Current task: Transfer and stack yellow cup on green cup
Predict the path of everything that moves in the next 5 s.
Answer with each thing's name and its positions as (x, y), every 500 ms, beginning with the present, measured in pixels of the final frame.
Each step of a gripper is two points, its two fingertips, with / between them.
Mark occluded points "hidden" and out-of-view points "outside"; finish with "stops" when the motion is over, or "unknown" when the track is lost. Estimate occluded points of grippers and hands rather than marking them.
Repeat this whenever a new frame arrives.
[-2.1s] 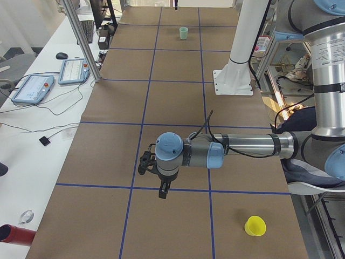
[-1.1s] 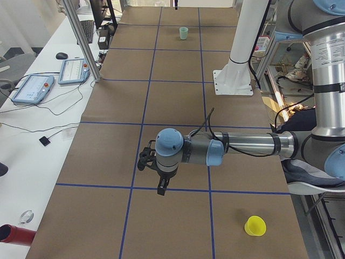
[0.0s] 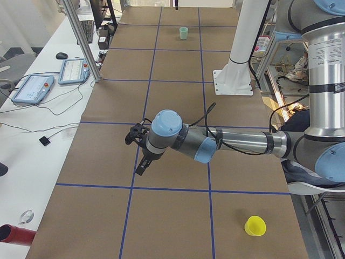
robot's left gripper: (140, 172)/(152, 155) (138, 161)/(145, 143) (134, 158)/(133, 140) (135, 169)/(126, 154) (154, 190)/(135, 181) (186, 198)/(162, 201) (213, 203)/(194, 216) (232, 201)/(222, 219) (237, 197)/(231, 216) (237, 200)/(231, 219) (242, 210)/(237, 230)
robot's right gripper: (176, 11)/(176, 6) (177, 11)/(177, 6) (179, 11)/(179, 7) (180, 11)/(180, 7) (182, 12)/(182, 7) stops

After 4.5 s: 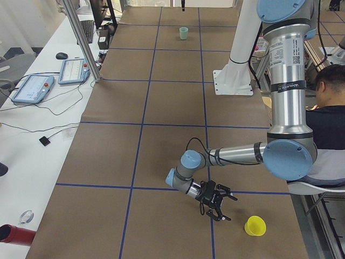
yellow cup: (255, 226) (255, 226) (255, 226) (255, 226) (256, 228) (257, 230) (268, 238) (280, 246) (291, 254) hidden hidden
robot's left gripper: (237, 201)/(231, 219) (242, 211)/(237, 230) (247, 213)/(245, 234) (253, 218)/(253, 239) (256, 219)/(257, 241) (258, 222)/(259, 242) (262, 227)/(263, 243) (278, 237)/(278, 255) (297, 249)/outside outside outside

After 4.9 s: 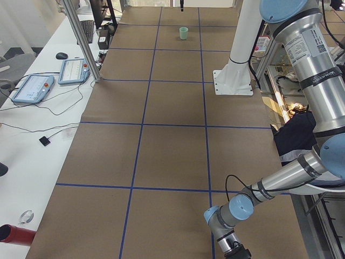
yellow cup: hidden hidden hidden (150, 244) (139, 216) (133, 165) (143, 120) (153, 75) (164, 55) (170, 51) (171, 51)
robot's left gripper: outside outside outside outside/(155, 255) (140, 231)/(139, 214) (128, 174)/(137, 160) (126, 103)/(139, 98) (144, 74)/(157, 72) (162, 59)/(173, 57) (165, 54)/(175, 53) (165, 54)/(175, 53)
robot's right gripper: (182, 12)/(182, 8) (181, 12)/(181, 8) (179, 12)/(179, 7) (178, 11)/(177, 7) (174, 11)/(173, 6) (172, 10)/(170, 5) (167, 9)/(166, 4) (162, 7)/(160, 4) (153, 10)/(153, 8) (150, 18)/(150, 17) (155, 28)/(156, 28)

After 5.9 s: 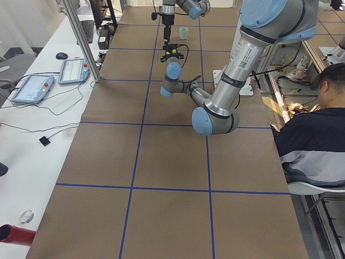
yellow cup: (172, 51) (172, 51) (172, 51) (172, 51) (172, 51) (172, 51) (171, 50) (167, 47) (162, 43) (149, 28) (149, 26)
robot's left gripper: (167, 55)/(176, 53) (167, 55)/(176, 53) (167, 55)/(176, 54) (167, 55)/(176, 54) (167, 55)/(177, 54) (167, 55)/(177, 54) (166, 56)/(179, 55) (164, 57)/(177, 55) (161, 58)/(174, 56) (154, 63)/(166, 60) (141, 79)/(152, 74)
robot's right gripper: (166, 46)/(167, 43) (169, 51)/(170, 47) (170, 52)/(170, 48) (171, 53)/(171, 49) (172, 54)/(171, 52) (171, 53)/(171, 53) (171, 53)/(171, 53) (169, 49)/(169, 49) (161, 40)/(161, 40) (150, 26)/(150, 26) (150, 23)/(150, 23)

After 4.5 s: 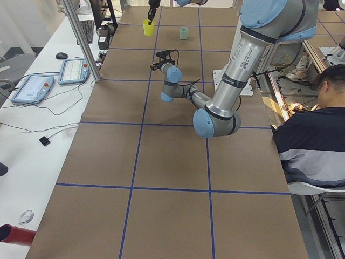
yellow cup: (148, 28) (149, 26) (153, 19) (157, 12) (162, 12) (167, 12) (172, 13) (177, 17) (182, 22) (183, 25) (183, 29)
robot's left gripper: (154, 64)/(166, 61) (141, 79)/(152, 75) (127, 108)/(138, 102) (116, 130)/(128, 124) (105, 148)/(119, 138) (114, 165)/(124, 150) (136, 178)/(143, 161) (140, 177)/(148, 160) stops
robot's right gripper: (150, 26)/(150, 26) (150, 23)/(150, 23) (152, 18)/(152, 18) (156, 11)/(157, 10) (163, 8)/(163, 8) (168, 9)/(168, 9) (172, 13)/(172, 13) (180, 18)/(180, 18) (183, 20)/(183, 20) stops

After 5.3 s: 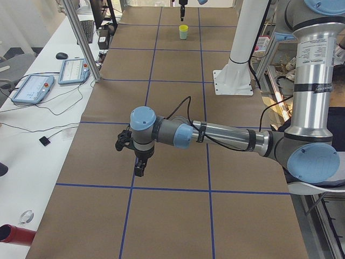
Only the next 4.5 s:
robot's left gripper: (141, 175)/(149, 158) (142, 175)/(149, 158) (142, 176)/(149, 159) (145, 180)/(151, 162) (155, 184)/(160, 166) stops
robot's right gripper: (182, 22)/(181, 19) (179, 20)/(178, 16) (173, 9)/(172, 5) (173, 2)/outside (174, 3)/outside stops

